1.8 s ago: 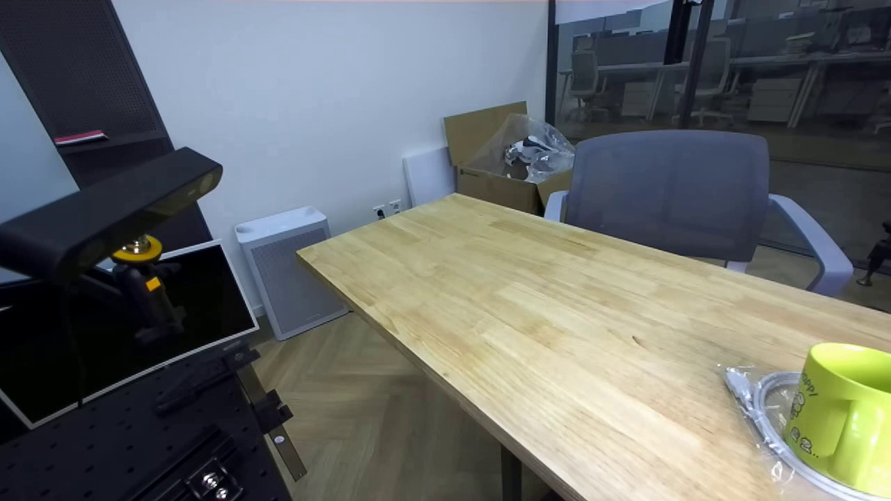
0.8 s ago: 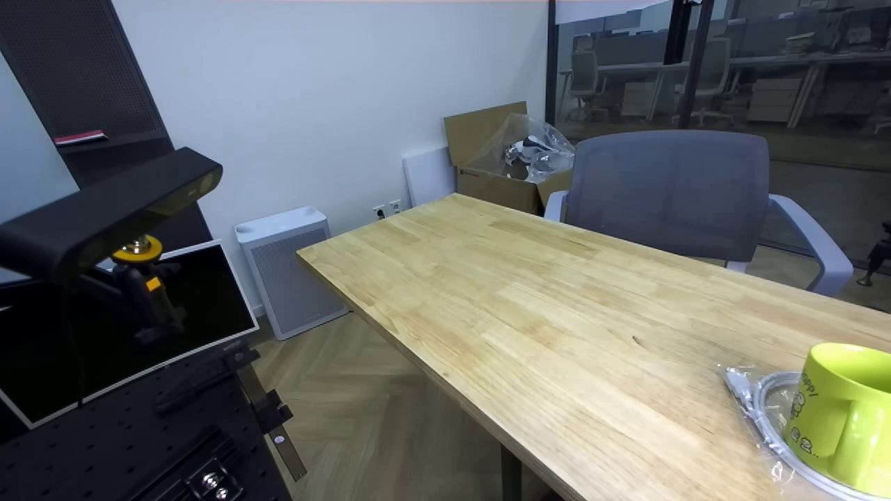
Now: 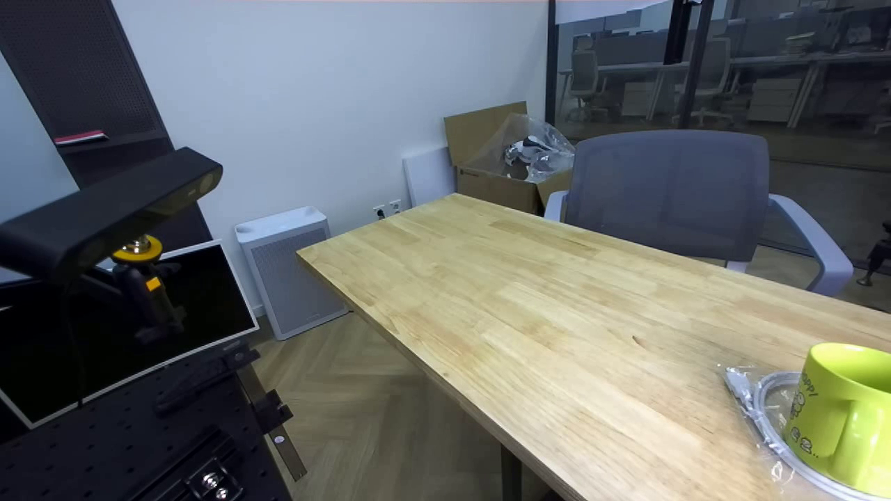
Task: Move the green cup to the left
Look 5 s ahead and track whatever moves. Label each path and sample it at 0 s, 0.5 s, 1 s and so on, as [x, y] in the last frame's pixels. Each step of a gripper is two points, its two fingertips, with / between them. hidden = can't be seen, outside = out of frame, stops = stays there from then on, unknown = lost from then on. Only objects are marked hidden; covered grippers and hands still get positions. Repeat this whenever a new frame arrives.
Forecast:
black two-finger gripper: outside outside [842, 207]/[890, 234] [821, 230]/[890, 260] [787, 255]/[890, 288] [777, 262]/[890, 295] [771, 271]/[890, 307] [754, 302]/[890, 342] [740, 324]/[879, 368] [734, 344]/[871, 390] [748, 371]/[848, 400]

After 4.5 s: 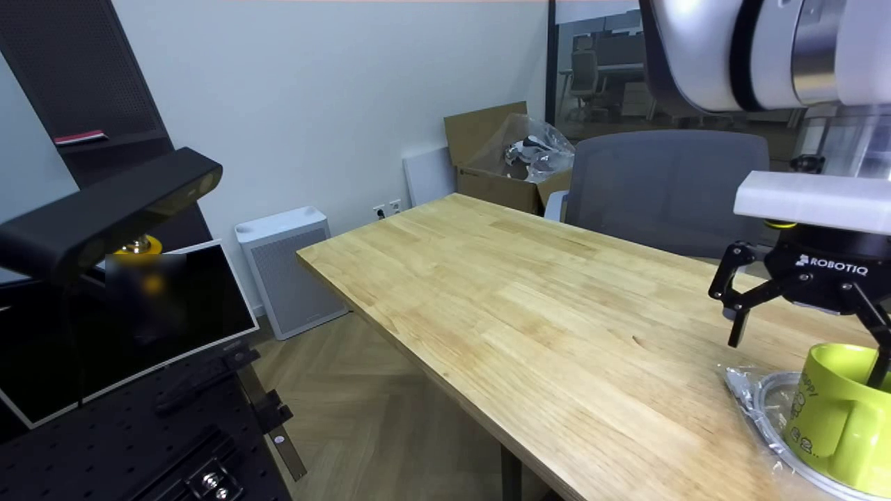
green cup: [851, 416] [849, 416] [846, 421] [847, 419] [860, 389] [831, 348] [772, 320] [717, 310] [682, 309] stops
black two-finger gripper: [734, 345]/[870, 391] [749, 373]/[847, 400] [768, 380]/[827, 396] [787, 380]/[815, 387] [800, 352]/[829, 359] [768, 316]/[793, 321] [716, 295]/[738, 299] [671, 291]/[691, 295] [640, 292]/[663, 297] [636, 292]/[674, 300] [633, 292]/[686, 302]

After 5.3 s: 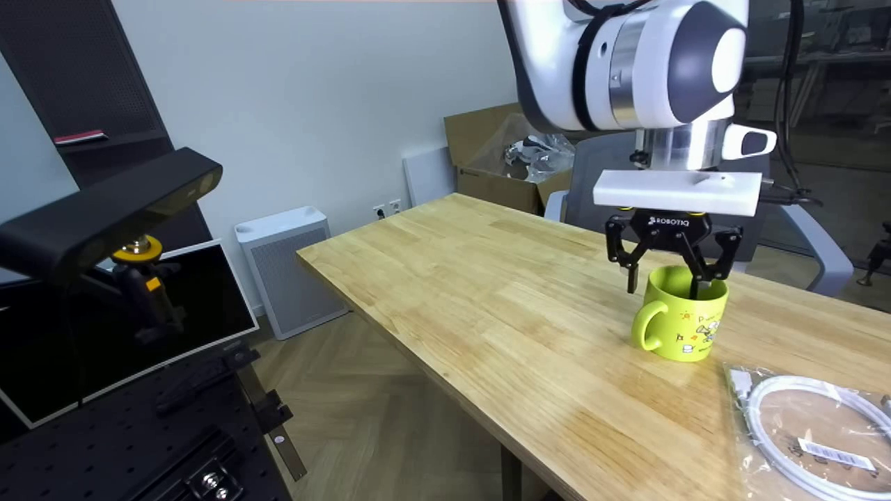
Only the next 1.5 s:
black two-finger gripper: [631, 292]/[692, 303] [639, 271]/[713, 281] [647, 249]/[735, 258] [653, 235]/[749, 244]

